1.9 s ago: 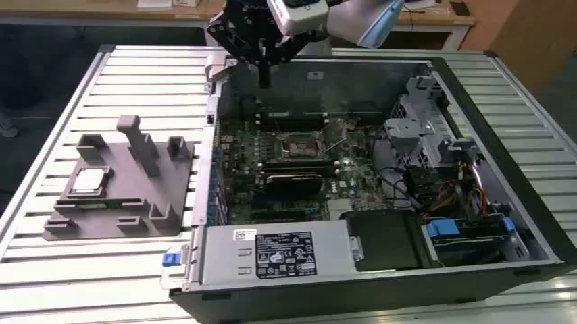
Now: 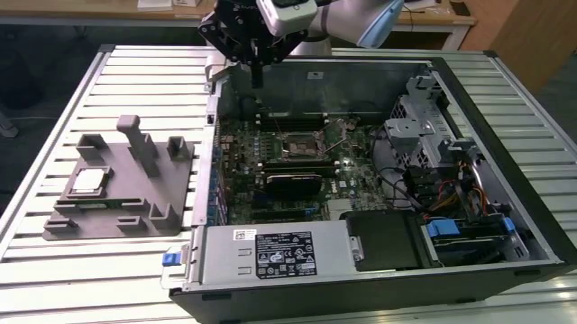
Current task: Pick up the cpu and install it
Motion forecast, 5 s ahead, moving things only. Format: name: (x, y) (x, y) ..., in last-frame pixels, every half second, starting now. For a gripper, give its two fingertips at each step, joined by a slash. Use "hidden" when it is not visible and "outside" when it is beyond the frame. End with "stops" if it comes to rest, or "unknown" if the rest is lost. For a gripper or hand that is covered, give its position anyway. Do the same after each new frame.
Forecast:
gripper: (260, 91)/(260, 91) (256, 91)/(256, 91) (252, 91)/(252, 91) (249, 91)/(248, 91) (244, 91)/(244, 91) (240, 91)/(240, 91) (234, 91)/(234, 91) (227, 92)/(227, 92) (221, 92)/(220, 92) (213, 92)/(213, 92) (207, 92)/(207, 92)

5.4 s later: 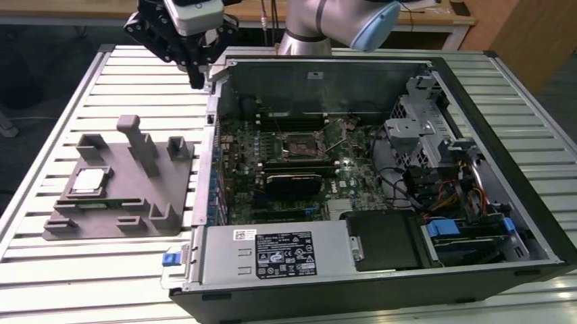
gripper: (203, 92)/(203, 92) (198, 92)/(197, 92) (192, 92)/(192, 92) (187, 92)/(186, 92) (181, 92)/(181, 92) (175, 92)/(175, 92) (168, 92)/(168, 92) (162, 92)/(161, 92) (156, 92)/(155, 92) (150, 92)/(150, 92) (145, 93)/(145, 93)

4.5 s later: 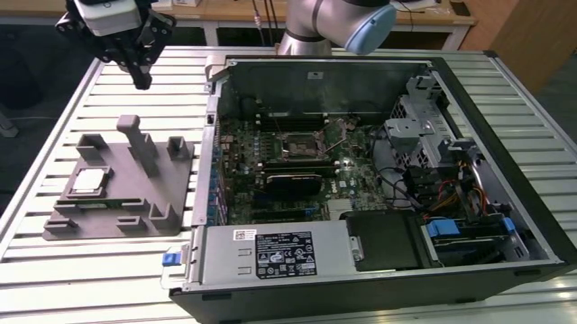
gripper: (150, 92)/(150, 92) (145, 93)/(145, 93) (140, 93)/(140, 93) (135, 95)/(135, 95) (130, 97)/(129, 97) (125, 100)/(124, 100) (120, 102)/(119, 102) (115, 105)/(114, 105) (110, 107)/(110, 107) (106, 110)/(106, 110) (104, 112)/(104, 112)

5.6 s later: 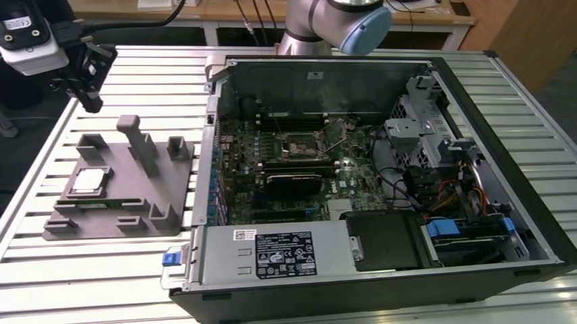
gripper: (101, 114)/(101, 114) (100, 116)/(99, 116) (98, 119)/(98, 119) (96, 121)/(96, 121) (93, 123)/(93, 123) (90, 126)/(89, 126) (87, 128)/(86, 128) (84, 131)/(84, 131) stops

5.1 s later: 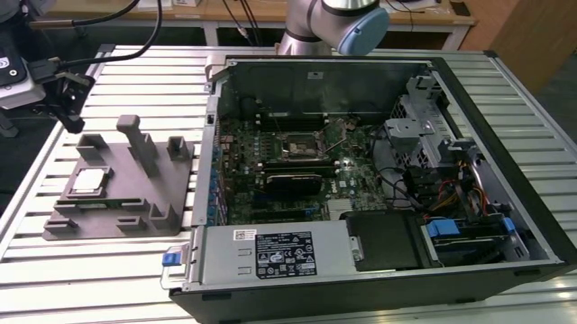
gripper: (83, 134)/(83, 134) (84, 136)/(84, 136) (85, 137)/(85, 137) (86, 140)/(86, 140) (87, 143)/(86, 143) (86, 145)/(86, 145) (85, 146)/(85, 146) (84, 149)/(84, 149) (84, 151)/(84, 151) stops

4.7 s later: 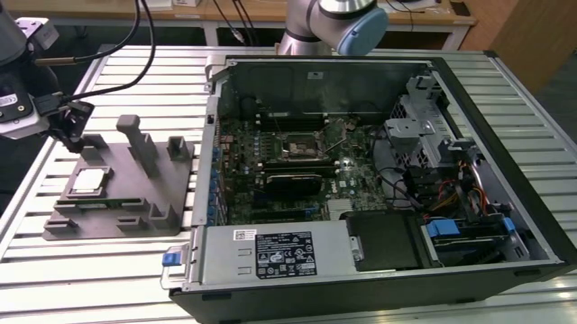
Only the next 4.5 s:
gripper: (84, 153)/(83, 153) (84, 155)/(83, 155) (83, 157)/(83, 157) (83, 160)/(83, 160) (84, 163)/(83, 163) (85, 167)/(84, 167) (86, 171)/(86, 171) (87, 174)/(87, 174) stops

